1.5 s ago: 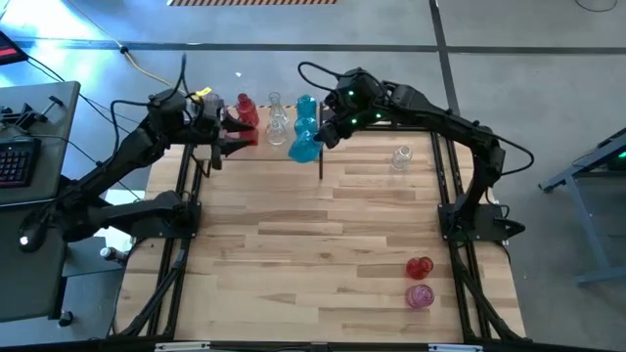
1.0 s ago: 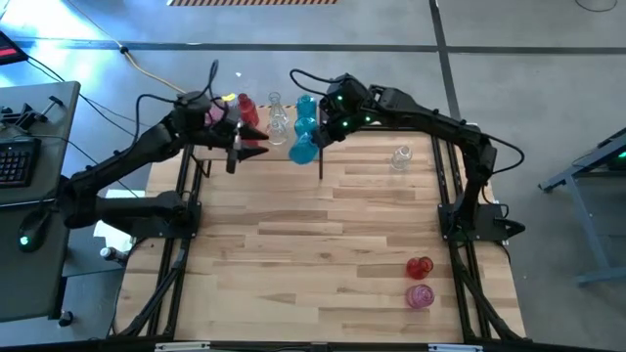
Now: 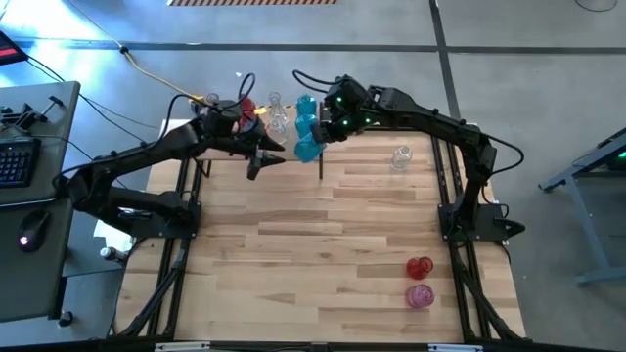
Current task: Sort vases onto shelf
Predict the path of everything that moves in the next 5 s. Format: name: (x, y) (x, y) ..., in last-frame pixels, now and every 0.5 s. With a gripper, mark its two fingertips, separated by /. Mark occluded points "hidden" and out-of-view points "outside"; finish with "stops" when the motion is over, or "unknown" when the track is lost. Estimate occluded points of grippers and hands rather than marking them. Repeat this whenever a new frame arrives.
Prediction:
robot's left gripper: (285, 150)/(285, 160) (288, 149)/(290, 158) (289, 149)/(290, 158) (290, 152)/(291, 161) (293, 153)/(295, 163) (299, 154)/(302, 164) stops

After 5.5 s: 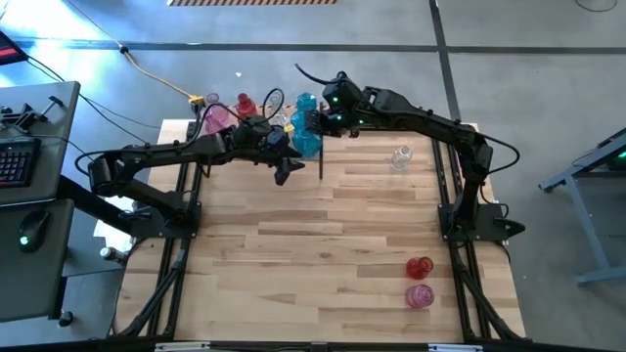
robot's left gripper: (302, 156)/(305, 165) (301, 155)/(304, 164) (300, 155)/(303, 164) (300, 153)/(304, 162) (295, 159)/(299, 168) (292, 155)/(296, 164) (292, 150)/(296, 159) (292, 149)/(297, 158) (292, 149)/(297, 158) (292, 148)/(296, 157) (282, 142)/(285, 152)
robot's right gripper: (310, 130)/(315, 131) (310, 129)/(315, 130) (311, 128)/(316, 128) (322, 133)/(328, 133) (321, 138)/(327, 137) (320, 141)/(325, 140) (316, 146)/(321, 145) stops

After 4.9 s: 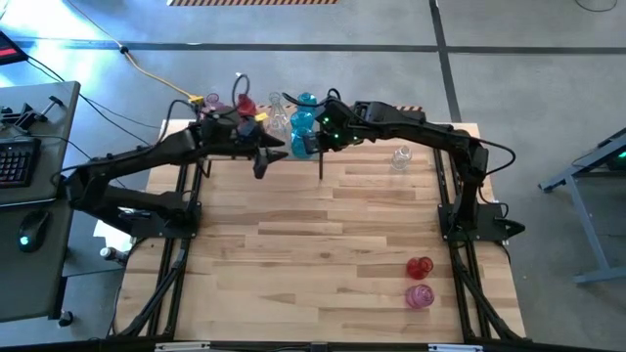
robot's left gripper: (286, 145)/(289, 154) (266, 141)/(268, 152) (262, 140)/(266, 150) (272, 134)/(277, 144) (269, 125)/(275, 135) (272, 113)/(278, 122) (282, 111)/(287, 119) (291, 105)/(296, 110) (293, 112)/(300, 114) (296, 117)/(303, 119) (296, 116)/(303, 118)
robot's right gripper: (315, 145)/(321, 145) (322, 147)/(328, 146) (320, 128)/(325, 128) (309, 93)/(313, 93) (309, 61)/(312, 61) (306, 56)/(308, 55) (306, 81)/(309, 80) (307, 85)/(310, 84) stops

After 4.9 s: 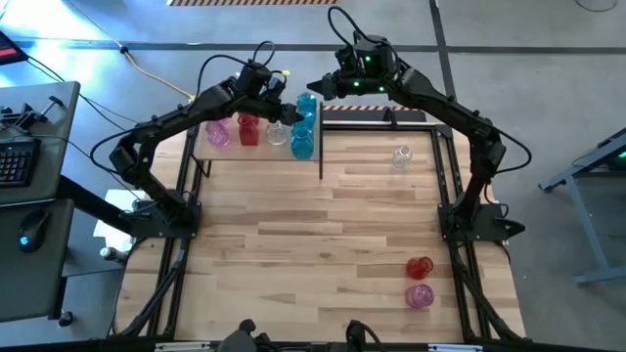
robot's left gripper: (296, 116)/(303, 118) (297, 117)/(304, 119) (298, 118)/(305, 121) (296, 108)/(302, 111) (285, 97)/(291, 101) (275, 107)/(277, 114) (262, 129)/(263, 138) (256, 137)/(257, 146) stops
robot's right gripper: (308, 86)/(311, 85) (308, 86)/(311, 85) (308, 87)/(311, 86) (314, 90)/(318, 89) (329, 94)/(333, 94) (377, 123)/(383, 122) (391, 126)/(397, 124) (400, 147)/(406, 146) (405, 150)/(411, 150) stops

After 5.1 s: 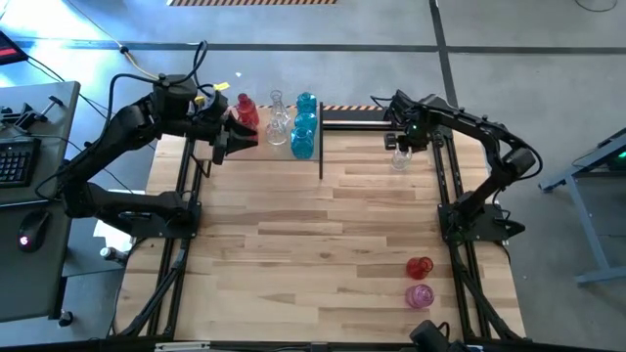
short clear glass vase: (401, 157) (395, 157) (389, 157) (382, 156) (360, 174) (332, 186) (322, 187) (322, 189) (329, 194) (334, 198) (334, 199)
robot's left gripper: (257, 133)/(258, 142) (258, 136)/(260, 145) (261, 140)/(262, 149) (263, 152)/(261, 165) (265, 158)/(263, 170) (267, 164)/(265, 176) (282, 168)/(279, 180) (308, 176)/(307, 186) (313, 175)/(312, 186) stops
robot's right gripper: (405, 153)/(410, 153) (409, 155)/(409, 155) (408, 151)/(408, 151) (390, 149)/(390, 149) (373, 168)/(373, 168) (344, 178)/(344, 178) (332, 176)/(332, 176) (334, 182)/(334, 182) (343, 187)/(343, 187) (347, 190)/(347, 190) (347, 190)/(347, 190)

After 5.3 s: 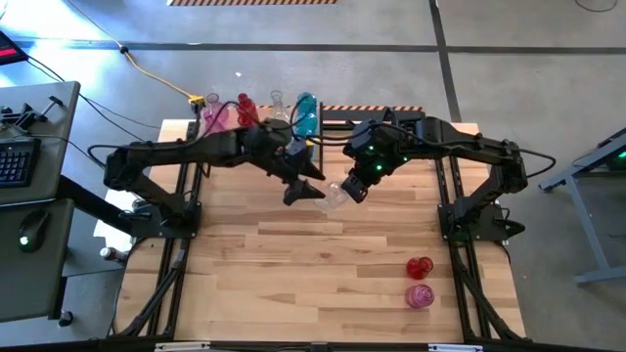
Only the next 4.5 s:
short clear glass vase: (333, 198) (332, 196) hidden hidden hidden hidden hidden hidden (394, 163) (395, 163)
robot's left gripper: (325, 179)/(324, 196) (332, 196)/(336, 210) (343, 199)/(346, 213) (360, 190)/(359, 206) (358, 201)/(357, 218) (355, 200)/(353, 216) (332, 185)/(325, 205) (280, 164)/(269, 187) (252, 148)/(244, 172) (245, 121)/(245, 144)
robot's right gripper: (343, 188)/(343, 188) (339, 188)/(339, 188) (339, 188)/(339, 188) (342, 186)/(342, 186) (361, 190)/(361, 190) (369, 183)/(369, 183) (367, 179)/(372, 171) (372, 164)/(383, 152) (374, 167)/(387, 158) (380, 169)/(396, 157)

